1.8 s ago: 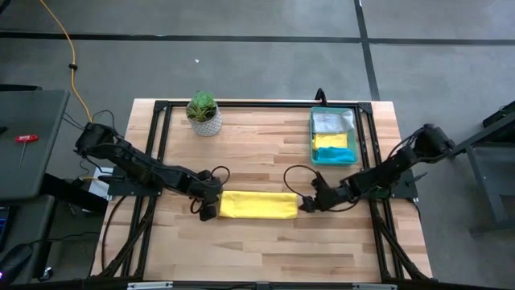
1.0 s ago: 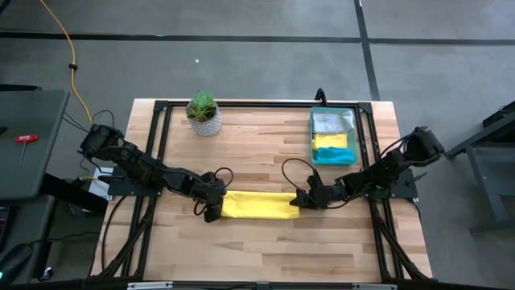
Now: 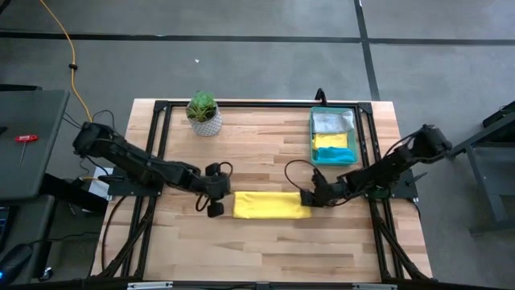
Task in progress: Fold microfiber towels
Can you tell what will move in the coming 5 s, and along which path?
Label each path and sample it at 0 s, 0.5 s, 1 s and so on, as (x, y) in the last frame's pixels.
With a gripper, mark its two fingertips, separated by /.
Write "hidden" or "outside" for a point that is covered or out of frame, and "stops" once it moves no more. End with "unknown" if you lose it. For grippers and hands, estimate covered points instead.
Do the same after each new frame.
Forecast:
yellow microfiber towel: (272, 205) (286, 201) (286, 201) (276, 200) (271, 200) (271, 200) (271, 201) (269, 201) (268, 201) stops
robot's left gripper: (230, 194)/(230, 194) (243, 199)/(243, 199) (251, 205)/(251, 205) (253, 202)/(253, 202) (253, 201)/(253, 201) (253, 201)/(253, 201) (244, 193)/(244, 193) (254, 183)/(254, 183) (263, 191)/(263, 191) (259, 200)/(259, 200) (253, 221)/(253, 221)
robot's right gripper: (301, 205)/(301, 205) (316, 197)/(316, 197) (314, 196)/(314, 196) (288, 196)/(288, 196) (265, 197)/(265, 197) (264, 199)/(265, 199) (263, 191)/(271, 187) (281, 191)/(284, 187) (279, 197)/(279, 197) (278, 194)/(278, 194) (279, 190)/(279, 190)

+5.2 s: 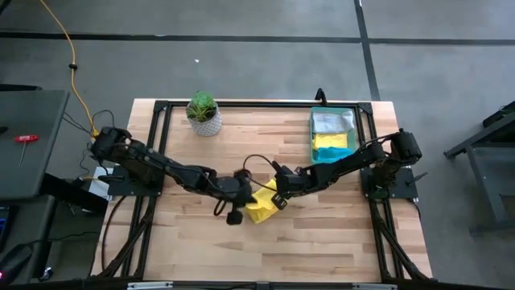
yellow microfiber towel: (265, 201) (265, 202) (265, 203) (264, 203) (262, 205) (262, 204) (262, 204) (261, 205) (261, 205) (264, 202) (286, 175)
robot's left gripper: (257, 205)/(257, 205) (263, 204)/(263, 204) (260, 215)/(260, 215) (251, 219)/(251, 219) (247, 215)/(247, 215) (247, 214)/(247, 214) (247, 214)/(247, 214) (247, 214)/(247, 214) (247, 214)/(247, 214) (247, 214)/(247, 214) (233, 174)/(233, 174)
robot's right gripper: (278, 190)/(278, 190) (277, 190)/(277, 190) (277, 190)/(277, 190) (278, 184)/(278, 184) (283, 196)/(289, 192) (278, 200)/(287, 199) (271, 201)/(279, 200) (262, 206)/(271, 204) (264, 205)/(270, 204) (267, 205)/(268, 205) (290, 177)/(290, 177)

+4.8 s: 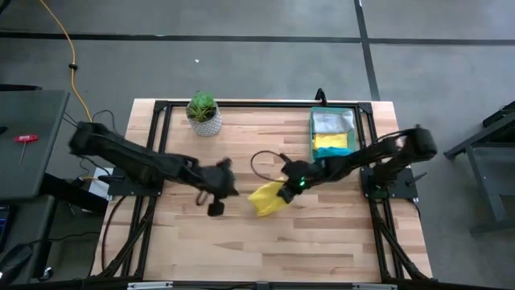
yellow microfiber towel: (270, 197) (310, 142) (311, 130) (324, 135) (332, 135) (334, 136) stops
robot's left gripper: (238, 197)/(238, 197) (228, 160)/(228, 160) (232, 166)/(232, 166) stops
robot's right gripper: (276, 196)/(276, 196) (313, 145)/(313, 145) (314, 131)/(314, 131) (334, 136)/(334, 136) (342, 136)/(342, 136) (345, 138)/(352, 137) (348, 123)/(358, 123) (326, 132)/(336, 132) (321, 140)/(330, 139) (322, 144)/(329, 143) (326, 139)/(327, 139)

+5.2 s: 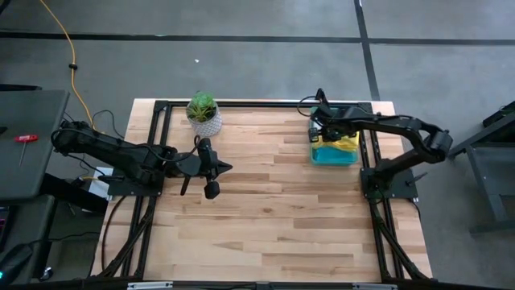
robot's left gripper: (232, 167)/(232, 167) (232, 167)/(232, 167) (232, 167)/(232, 167) (231, 168)/(231, 168) (231, 167)/(231, 167) (231, 165)/(231, 165) (233, 159)/(233, 159) (217, 159)/(217, 159) (208, 163)/(208, 163) (207, 167)/(207, 167) (207, 168)/(207, 168)
robot's right gripper: (326, 138)/(326, 138) (319, 139)/(319, 139) (316, 139)/(321, 138) (334, 129)/(344, 128) (336, 132)/(343, 131) (336, 131)/(343, 130) (302, 138)/(306, 134) (291, 163)/(291, 163) (291, 177)/(291, 177) (292, 181)/(292, 181) (307, 185)/(307, 185)

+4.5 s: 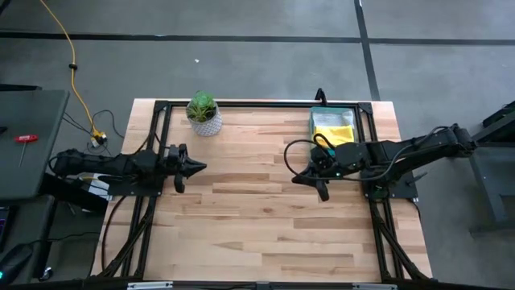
robot's right gripper: (292, 181)/(292, 181) (307, 185)/(307, 185) (325, 179)/(325, 179) stops

